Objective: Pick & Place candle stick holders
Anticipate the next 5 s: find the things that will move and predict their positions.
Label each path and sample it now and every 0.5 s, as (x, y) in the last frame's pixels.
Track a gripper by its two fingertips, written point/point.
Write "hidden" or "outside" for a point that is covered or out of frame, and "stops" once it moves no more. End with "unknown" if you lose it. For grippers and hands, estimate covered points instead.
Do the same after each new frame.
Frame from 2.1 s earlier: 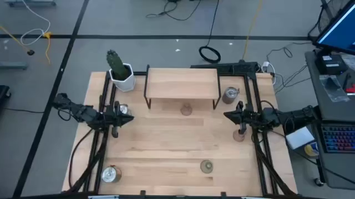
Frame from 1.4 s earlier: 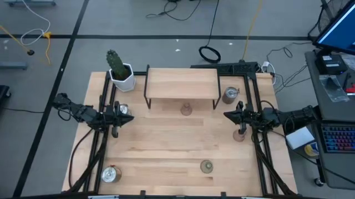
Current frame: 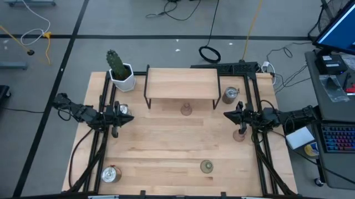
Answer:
robot's right gripper: (222, 114)/(222, 114) (223, 113)/(223, 113) (225, 110)/(225, 110) (229, 109)/(229, 109) (229, 117)/(229, 117) (248, 128)/(248, 128) (250, 128)/(251, 127) (249, 129)/(253, 126) (247, 130)/(252, 126) (244, 128)/(249, 126) (244, 129)/(250, 128)

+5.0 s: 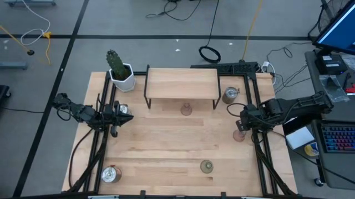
pink glass candlestick holder: (240, 135) (240, 135) (240, 135) (240, 135) (240, 135) (240, 135) (240, 135) (238, 134) (233, 133) (221, 131) (205, 125)
robot's right gripper: (244, 129)/(250, 128) (244, 130)/(250, 129) (241, 130)/(247, 129) (243, 132)/(249, 132) (244, 132)/(251, 133) (244, 131)/(251, 133) (243, 132)/(249, 133) (244, 131)/(245, 131) (239, 132)/(240, 132) (226, 131)/(227, 131) (211, 124)/(211, 124)

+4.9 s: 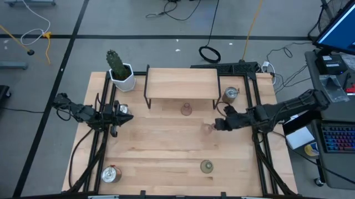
pink glass candlestick holder: (208, 128) (195, 114) (199, 100) (203, 86) (207, 72) stops
robot's right gripper: (214, 126)/(214, 126) (203, 113)/(203, 113) (206, 94)/(206, 94) (213, 77)/(213, 77) (212, 69)/(212, 69) (214, 68)/(215, 68) (211, 70)/(211, 70) stops

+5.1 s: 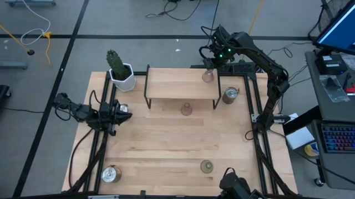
robot's left gripper: (132, 115)/(132, 116) (132, 115)/(132, 116) (132, 115)/(132, 116) (132, 115)/(132, 116) (132, 115)/(132, 116) (132, 115)/(132, 116) (130, 113)/(130, 114) (131, 110)/(131, 111) (140, 116)/(140, 117) (149, 124)/(149, 125) (153, 135)/(153, 136)
robot's right gripper: (209, 69)/(211, 68) (209, 69)/(211, 68) (210, 65)/(212, 65) (216, 62)/(217, 62) (219, 79)/(220, 78) (222, 106)/(222, 104) (218, 127)/(218, 125) (224, 133)/(224, 131) (219, 135)/(219, 133) (218, 146)/(217, 145) (221, 158)/(220, 157)

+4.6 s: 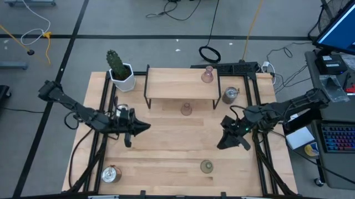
robot's left gripper: (151, 127)/(151, 128) (153, 136)/(153, 136) (153, 133)/(153, 134) (147, 124)/(147, 125) (144, 122)/(144, 123) (144, 123)/(144, 124) (144, 126)/(144, 126) (139, 128)/(139, 129) (136, 133)/(136, 134) stops
robot's right gripper: (219, 148)/(218, 147) (221, 160)/(220, 158) (223, 160)/(223, 158) (222, 156)/(222, 154) (223, 155)/(223, 153) (220, 157)/(220, 155) (214, 162)/(213, 160) (211, 159)/(211, 157) (212, 170)/(211, 168) stops

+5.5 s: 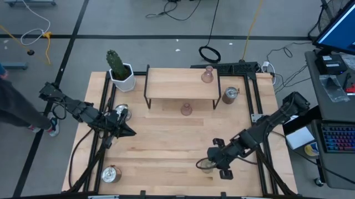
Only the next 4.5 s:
green glass candlestick holder: (207, 166) (207, 166) (207, 166) (207, 166) (206, 165) (204, 161) (196, 148) (190, 131) (189, 102) (189, 74)
robot's right gripper: (212, 168)/(212, 164) (208, 166)/(207, 158) (208, 165)/(206, 157) (209, 165)/(207, 157) (208, 163)/(207, 159) (206, 161)/(206, 160) (201, 152)/(201, 152) (192, 125)/(192, 124) (192, 83)/(193, 82) (194, 68)/(195, 67)

